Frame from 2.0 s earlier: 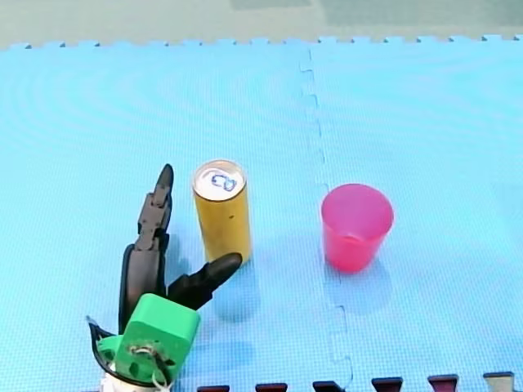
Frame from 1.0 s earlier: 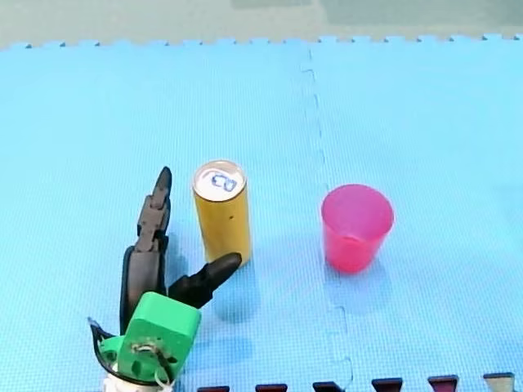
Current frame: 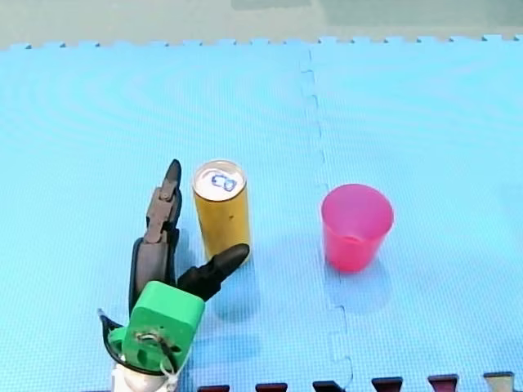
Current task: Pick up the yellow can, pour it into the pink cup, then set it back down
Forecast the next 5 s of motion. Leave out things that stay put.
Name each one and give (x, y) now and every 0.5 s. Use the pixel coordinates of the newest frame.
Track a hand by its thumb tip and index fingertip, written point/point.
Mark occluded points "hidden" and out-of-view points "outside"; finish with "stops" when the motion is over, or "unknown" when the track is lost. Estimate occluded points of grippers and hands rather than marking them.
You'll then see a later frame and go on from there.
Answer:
black robot hand: (248, 247)/(176, 161) (260, 230)/(189, 146) (263, 229)/(193, 144) (267, 227)/(198, 141) (267, 225)/(198, 141) (261, 225)/(188, 144) (259, 225)/(175, 149) (257, 228)/(174, 153) (260, 217)/(178, 142) (265, 202)/(183, 129) (266, 199)/(184, 127)

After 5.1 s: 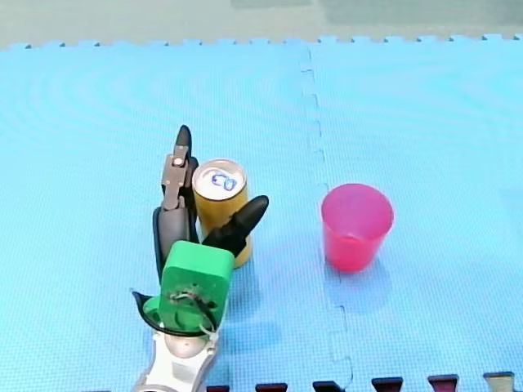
black robot hand: (266, 198)/(185, 127) (268, 201)/(184, 127) (262, 223)/(179, 148) (256, 244)/(174, 168) (239, 245)/(154, 171) (221, 241)/(134, 169) (224, 244)/(134, 168) (228, 244)/(134, 168) (231, 246)/(135, 168) (239, 259)/(148, 171) (243, 271)/(158, 175)

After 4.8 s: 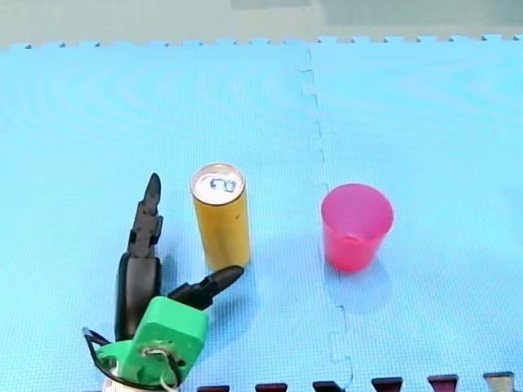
black robot hand: (242, 269)/(155, 175) (244, 270)/(158, 174) (243, 263)/(155, 170) (259, 254)/(174, 158) (270, 264)/(190, 165) (270, 272)/(194, 174) (265, 263)/(192, 174) (262, 256)/(191, 170) (261, 253)/(191, 164) (261, 250)/(193, 160) (264, 247)/(198, 158)

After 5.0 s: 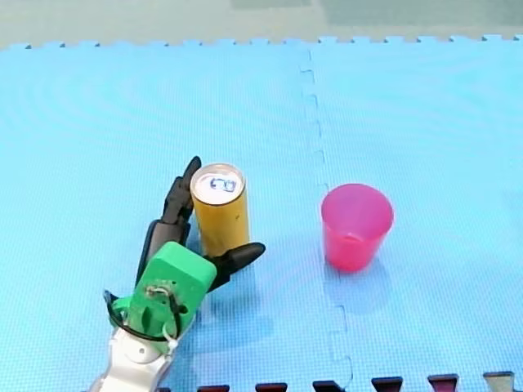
yellow can: (221, 218) (221, 218) (221, 218) (224, 202) (220, 201) (219, 200) (214, 170) (229, 146) (240, 137) (258, 121) (272, 131)
black robot hand: (264, 247)/(198, 158) (269, 236)/(201, 150) (267, 231)/(203, 150) (258, 207)/(211, 150) (256, 208)/(209, 153) (254, 208)/(208, 153) (250, 178)/(203, 124) (263, 155)/(216, 99) (276, 151)/(232, 90) (294, 144)/(259, 74) (305, 159)/(279, 85)

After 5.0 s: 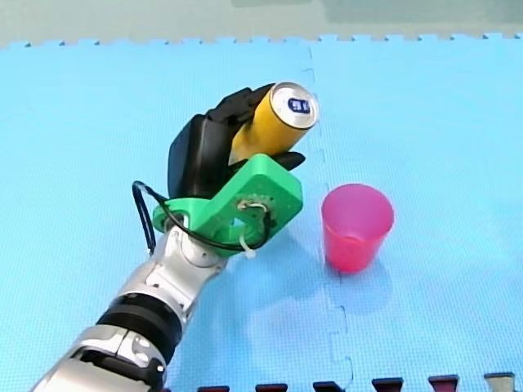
yellow can: (270, 130) (293, 141) (305, 149) (306, 162) (294, 152) (288, 140) (285, 133) (282, 131) (278, 131) (265, 145) (259, 160)
black robot hand: (304, 158)/(277, 84) (324, 173)/(301, 99) (335, 185)/(317, 109) (328, 198)/(323, 118) (316, 188)/(308, 107) (313, 174)/(301, 92) (308, 169)/(301, 86) (305, 167)/(300, 84) (303, 165)/(291, 82) (297, 174)/(271, 96) (292, 184)/(260, 110)

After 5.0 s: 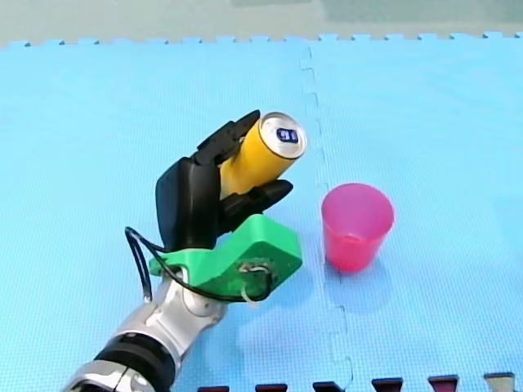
yellow can: (258, 161) (250, 180) (240, 207) (233, 213) (224, 189) (220, 172) (224, 173) (228, 174) (227, 176) (216, 181) (212, 185)
black robot hand: (292, 185)/(259, 111) (284, 194)/(239, 131) (272, 220)/(222, 161) (264, 225)/(213, 167) (256, 202)/(205, 143) (253, 184)/(200, 126) (254, 182)/(201, 131) (256, 180)/(201, 135) (256, 181)/(200, 137) (248, 188)/(194, 138) (244, 192)/(191, 140)

